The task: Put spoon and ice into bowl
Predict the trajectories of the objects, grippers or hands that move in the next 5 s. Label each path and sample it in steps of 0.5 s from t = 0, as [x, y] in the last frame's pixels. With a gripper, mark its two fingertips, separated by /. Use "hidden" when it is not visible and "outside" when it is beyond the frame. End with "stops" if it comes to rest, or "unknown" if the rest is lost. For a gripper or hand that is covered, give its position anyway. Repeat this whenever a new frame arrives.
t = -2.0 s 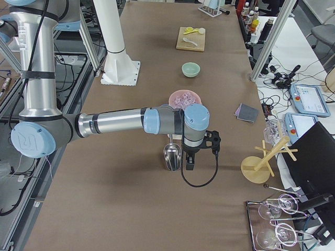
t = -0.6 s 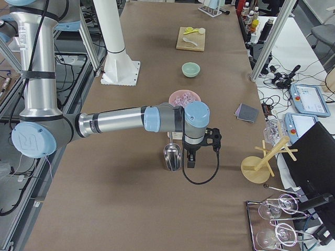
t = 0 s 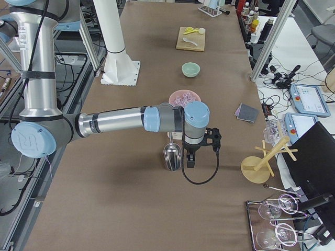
robot's left gripper: outside outside outside/[193, 1] [198, 21]/[194, 24] [197, 36]/[192, 40] [197, 39]/[192, 43] [194, 42]/[191, 44] [193, 42]/[190, 44] [191, 43]/[188, 45] [188, 43]/[187, 44] [191, 37]/[190, 37]
robot's right gripper: [189, 145]/[190, 164] [190, 143]/[190, 162] [193, 140]/[195, 158] [197, 134]/[202, 150] [198, 131]/[204, 147] [197, 131]/[202, 148] [198, 129]/[203, 145] [198, 127]/[204, 143] [198, 127]/[203, 143] [198, 126]/[203, 142] [197, 109]/[202, 124]

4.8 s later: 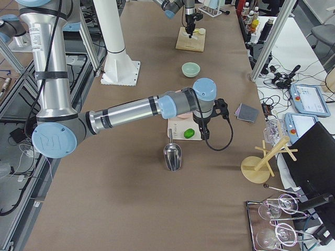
white plastic spoon: [189, 36] [191, 35] [192, 38] [192, 43] [191, 49] [191, 51] [191, 52] [191, 52] [191, 53] hidden hidden
clear ice cube: hidden [186, 108] [186, 108] [186, 108] [186, 108] [186, 108] [186, 108] [186, 108] [186, 104] [189, 98] [191, 92]
robot's left gripper: [189, 39]/[188, 39] [194, 37]/[193, 37] [194, 43]/[194, 43] [194, 48]/[194, 49] [194, 52]/[193, 52] [193, 55]/[193, 55] [193, 55]/[192, 56] [193, 55]/[192, 56] [193, 55]/[192, 56] [192, 56]/[192, 56] [192, 65]/[192, 65]
robot's right gripper: [198, 121]/[203, 137] [197, 92]/[202, 105] [193, 87]/[197, 99] [189, 93]/[191, 104] [188, 97]/[189, 107] [188, 99]/[189, 108] [186, 99]/[187, 109] [185, 99]/[186, 108] [186, 102]/[186, 105] [187, 100]/[188, 103] [190, 91]/[191, 94]

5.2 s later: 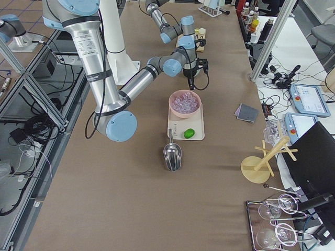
clear ice cube: [192, 89] [193, 84] [194, 79] [196, 73] [201, 67] [199, 65] [196, 64] [188, 70] stops
robot's left gripper: [194, 68]/[194, 69] [198, 68]/[197, 69] [199, 66]/[198, 67] [200, 63]/[198, 65] [207, 37]/[204, 39] [206, 23]/[203, 24] [206, 23]/[203, 25] [207, 23]/[204, 25] [209, 17]/[207, 20] [210, 3]/[209, 6] outside
robot's right gripper: [192, 86]/[192, 90] [193, 79]/[193, 82] [193, 74]/[194, 77] [195, 70]/[196, 73] [202, 64]/[202, 67] [203, 61]/[203, 64] [197, 60]/[197, 62] [196, 56]/[195, 63] [198, 60]/[198, 70] [197, 97]/[199, 108] [201, 121]/[203, 135]

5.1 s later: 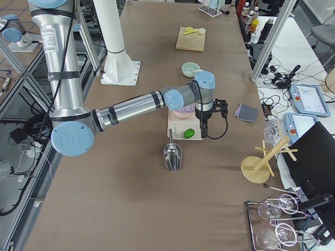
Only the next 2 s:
robot's right gripper: [202, 124]/[203, 137] [201, 145]/[203, 162] [200, 149]/[201, 167] [195, 151]/[195, 169] [193, 152]/[193, 170]

